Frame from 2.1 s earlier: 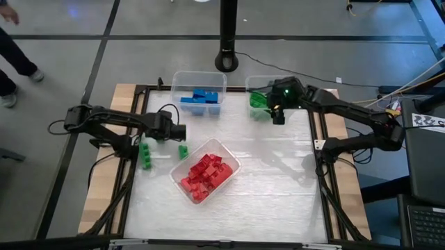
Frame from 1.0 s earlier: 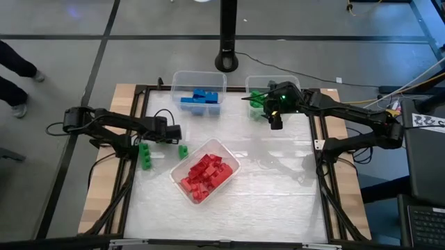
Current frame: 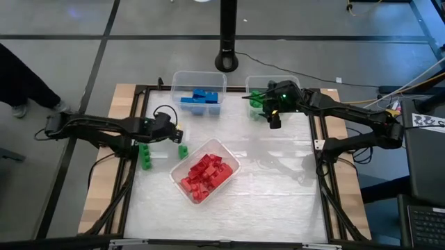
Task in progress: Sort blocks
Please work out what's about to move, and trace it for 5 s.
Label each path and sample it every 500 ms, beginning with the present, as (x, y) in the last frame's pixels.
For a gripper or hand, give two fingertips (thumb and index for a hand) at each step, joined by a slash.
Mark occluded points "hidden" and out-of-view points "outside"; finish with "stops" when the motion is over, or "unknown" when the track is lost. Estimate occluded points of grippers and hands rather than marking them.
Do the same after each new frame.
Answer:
green block: hidden (190, 119) (195, 117) (201, 118) (206, 117) (207, 117) (208, 123) stops
robot's left gripper: (170, 129)/(176, 131) (187, 117)/(192, 120) (194, 113)/(197, 117) (201, 115)/(204, 120) (206, 114)/(209, 119) (207, 115)/(210, 120) (210, 122)/(212, 128) stops
robot's right gripper: (259, 114)/(259, 100) (247, 118)/(245, 103) (236, 123)/(234, 108) (235, 123)/(233, 108) (234, 123)/(232, 107) (229, 136)/(225, 121) (218, 136)/(216, 123) (216, 133)/(215, 116) (213, 135)/(213, 118) (206, 133)/(207, 116) (203, 132)/(203, 117)

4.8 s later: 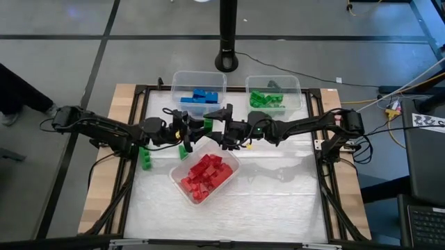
green block: (208, 125) (208, 126) (227, 112) (270, 84) (270, 89) (269, 94) (269, 99) stops
robot's left gripper: (210, 123)/(211, 129) (210, 123)/(211, 129) (198, 114)/(202, 123) (188, 113)/(194, 122) (187, 116)/(193, 125) (186, 117)/(192, 126) (184, 119)/(191, 127) (176, 129)/(184, 134) (175, 143)/(184, 146) (178, 145)/(187, 148) (173, 138)/(182, 144)
robot's right gripper: (203, 133)/(203, 116) (203, 132)/(203, 119) (220, 116)/(222, 102) (265, 92)/(268, 78) (271, 92)/(275, 79) (272, 90)/(275, 76) (270, 98)/(273, 82) (274, 90)/(278, 73) stops

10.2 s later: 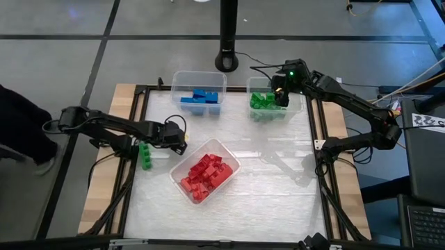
small green block: hidden hidden (187, 118) (194, 122) (201, 127) (204, 129) (204, 130) (215, 117) (254, 103) hidden (272, 99)
human hand: outside outside outside outside outside outside outside outside (1, 81)/(6, 82) (27, 63)/(33, 63) (28, 54)/(36, 55)
robot's left gripper: (173, 140)/(178, 143) (175, 140)/(175, 140) (186, 126)/(186, 126) (202, 127)/(202, 127) (204, 132)/(204, 132) (206, 134)/(206, 134) (206, 134)/(206, 135) (201, 129)/(203, 138) (177, 129)/(181, 135) (169, 138)/(174, 143) (168, 144)/(173, 149)
robot's right gripper: (272, 90)/(277, 73) (272, 90)/(277, 73) (258, 96)/(260, 78) (229, 121)/(225, 101) (212, 137)/(207, 117) (203, 140)/(197, 120) (199, 135)/(196, 128) (203, 130)/(201, 123) (245, 89)/(245, 82) (267, 88)/(269, 80) (266, 94)/(271, 77)

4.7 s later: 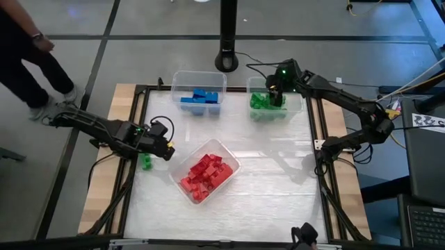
long green block: (145, 156) (145, 156) hidden hidden hidden (144, 164) (144, 164) (146, 167) hidden (159, 167) (159, 167)
human hand: (44, 51)/(51, 50) (18, 56)/(26, 58) outside outside outside outside outside outside outside outside outside
robot's left gripper: (167, 139)/(172, 144) (163, 150)/(168, 155) (146, 160)/(152, 165) (145, 162)/(149, 168) (146, 161)/(149, 168) (160, 167)/(164, 174) (143, 161)/(146, 168) (148, 169)/(150, 176) (160, 167)/(163, 173) (162, 169)/(164, 177) (159, 167)/(161, 179)

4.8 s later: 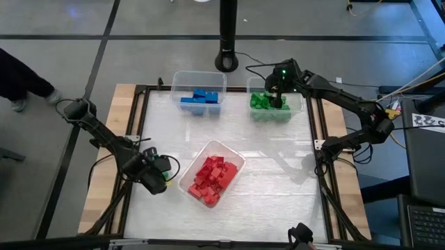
long green block: (159, 167) (159, 167) (160, 167) (161, 166) (160, 164) (159, 161) (163, 147) (175, 143) (194, 143) (203, 144) (205, 143)
robot's left gripper: (163, 166)/(166, 176) (154, 171)/(155, 182) (159, 166)/(160, 177) (166, 163)/(167, 173) (171, 165)/(171, 167) (169, 159)/(169, 160) (168, 140)/(168, 140) (178, 132)/(178, 133) (200, 136)/(200, 136) (212, 139)/(212, 140) (212, 136)/(212, 138)
robot's right gripper: (264, 96)/(267, 79) (264, 95)/(267, 78) (264, 95)/(267, 78) (264, 95)/(267, 78) (264, 95)/(267, 78) (264, 95)/(267, 78) (254, 92)/(256, 74) (226, 129)/(220, 108) (206, 151)/(198, 130) (203, 150)/(197, 131) (202, 147)/(200, 139)

